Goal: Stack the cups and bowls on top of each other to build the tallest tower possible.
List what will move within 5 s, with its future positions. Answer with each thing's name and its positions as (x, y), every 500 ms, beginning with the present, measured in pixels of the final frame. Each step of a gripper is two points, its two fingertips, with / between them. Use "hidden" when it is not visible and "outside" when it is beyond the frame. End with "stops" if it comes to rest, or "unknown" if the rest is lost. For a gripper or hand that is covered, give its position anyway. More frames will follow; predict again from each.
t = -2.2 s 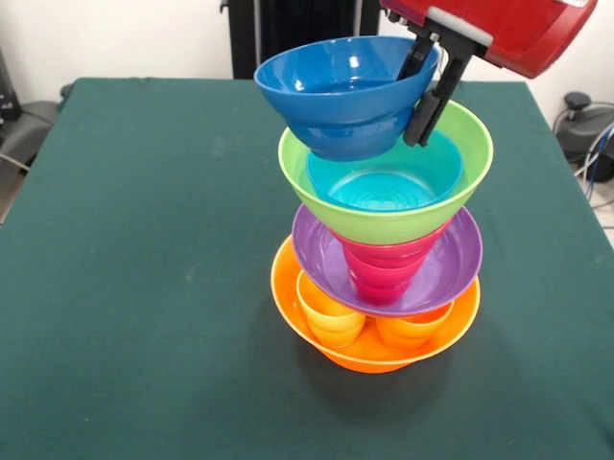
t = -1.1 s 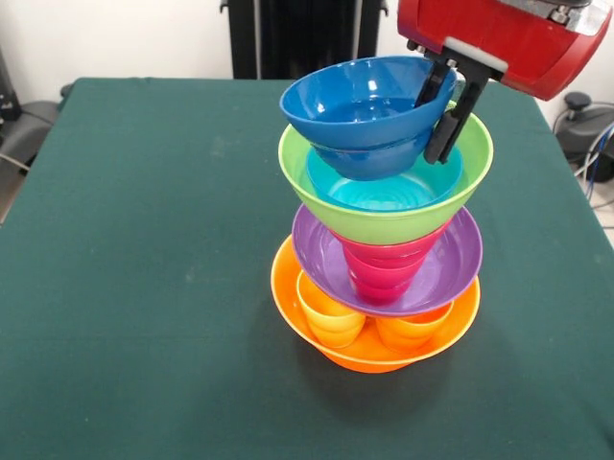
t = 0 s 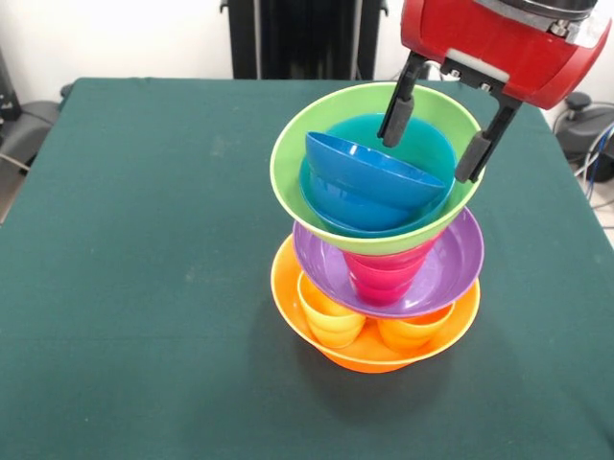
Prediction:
red two-finger gripper: (388, 145)/(463, 181) (388, 139)/(465, 175) (396, 127)/(477, 164) (410, 127)/(502, 166) (399, 145)/(491, 186) (383, 168)/(471, 209) (372, 181)/(456, 221) (354, 189)/(437, 230) (341, 191)/(425, 234) (336, 187)/(422, 230) (333, 187)/(418, 230)

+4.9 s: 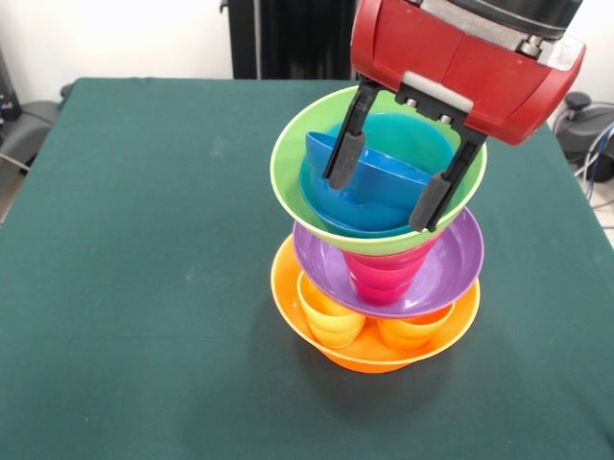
red two-finger gripper: (334, 187)/(419, 230) (330, 187)/(414, 230) (316, 177)/(400, 219) (302, 163)/(385, 204) (287, 159)/(370, 198) (271, 162)/(352, 201) (252, 161)/(332, 200) (250, 164)/(328, 199) (240, 180)/(319, 210) (242, 183)/(321, 211) (258, 179)/(335, 205)

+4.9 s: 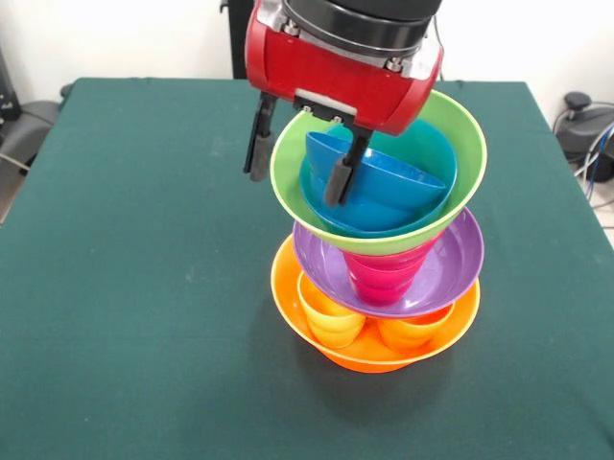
blue bowl: (373, 183) (372, 178) (371, 176) (371, 176) (374, 175) (384, 168) (391, 158) (391, 158) (384, 161) (386, 160) (389, 159)
teal bowl: (378, 176) (380, 173) (380, 172) (380, 172) (380, 172) (384, 169) stops
large green bowl: (378, 169) (381, 166) (382, 165) (382, 166) (382, 165) (385, 163) stops
red two-finger gripper: (255, 179)/(333, 205) (267, 180)/(343, 204) (266, 182)/(342, 204) (265, 184)/(341, 206) (272, 178)/(348, 200) (281, 164)/(357, 185) (289, 152)/(364, 172) (289, 152)/(365, 172) (292, 155)/(368, 175) (302, 154)/(379, 173) (310, 154)/(387, 172)

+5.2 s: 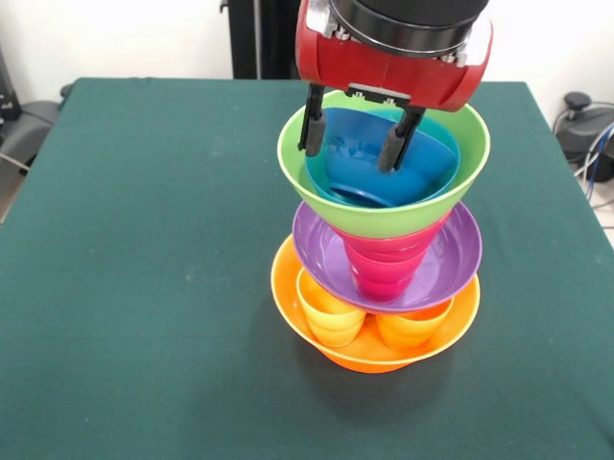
blue bowl: (389, 158) (389, 154) (386, 152) (381, 150) (387, 148) (391, 154) (393, 164) (394, 168) stops
teal bowl: (383, 164) (382, 161) (381, 159) (382, 160) (389, 162) (393, 163) stops
large green bowl: (384, 158) (382, 156) (381, 154) (382, 155) (390, 158) (395, 160) stops
red two-finger gripper: (310, 155)/(387, 172) (312, 149)/(389, 164) (317, 139)/(395, 154) (324, 129)/(401, 143) (335, 119)/(412, 133) (343, 111)/(421, 124) (355, 107)/(434, 119) (370, 107)/(449, 119) (393, 110)/(472, 121) (406, 118)/(485, 126) (406, 129)/(485, 140)

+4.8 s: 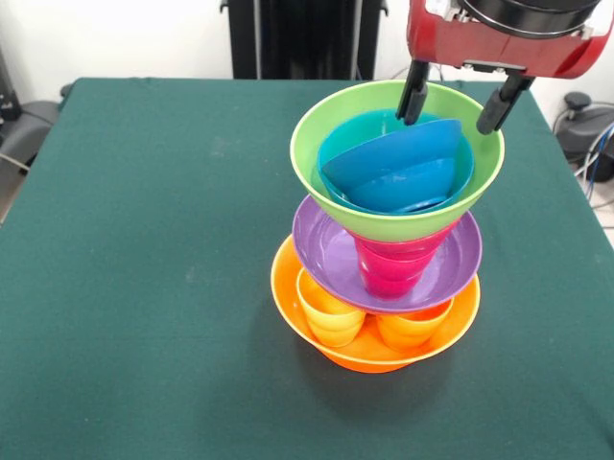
blue bowl: (394, 168) (396, 180) (349, 252) hidden hidden hidden hidden hidden hidden hidden hidden
teal bowl: (395, 164) (393, 171) (351, 239) hidden hidden hidden hidden hidden hidden hidden hidden
large green bowl: (397, 160) (395, 166) (346, 241) hidden hidden hidden hidden hidden hidden hidden hidden
pink bowl: (396, 212) (395, 216) (365, 261) (320, 417) hidden hidden hidden hidden hidden hidden hidden
pink cup: (391, 256) (391, 257) (387, 266) (396, 298) (466, 284) (412, 281) (421, 285) stops
shallow purple bowl: (387, 242) (387, 242) (387, 245) (408, 271) (414, 257) stops
red two-finger gripper: (407, 124)/(485, 133) (404, 142)/(483, 155) (402, 158)/(483, 170) (401, 163)/(484, 174) (403, 145)/(487, 156) (397, 140)/(481, 152) (396, 152)/(485, 164) (420, 107)/(516, 119) (439, 0)/(539, 12) outside outside

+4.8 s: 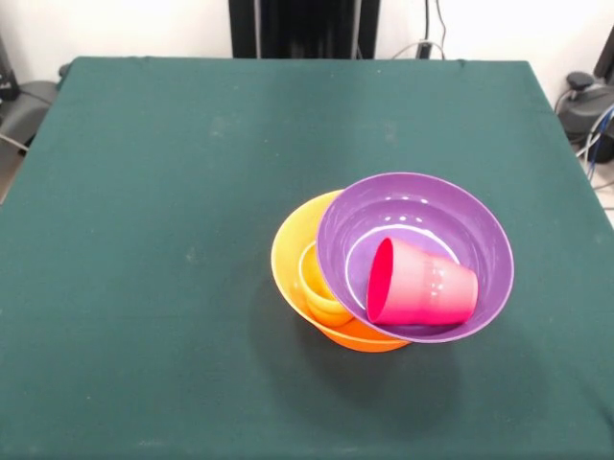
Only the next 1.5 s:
red two-finger gripper: outside outside (502, 223)/(595, 237) (484, 219)/(576, 232)

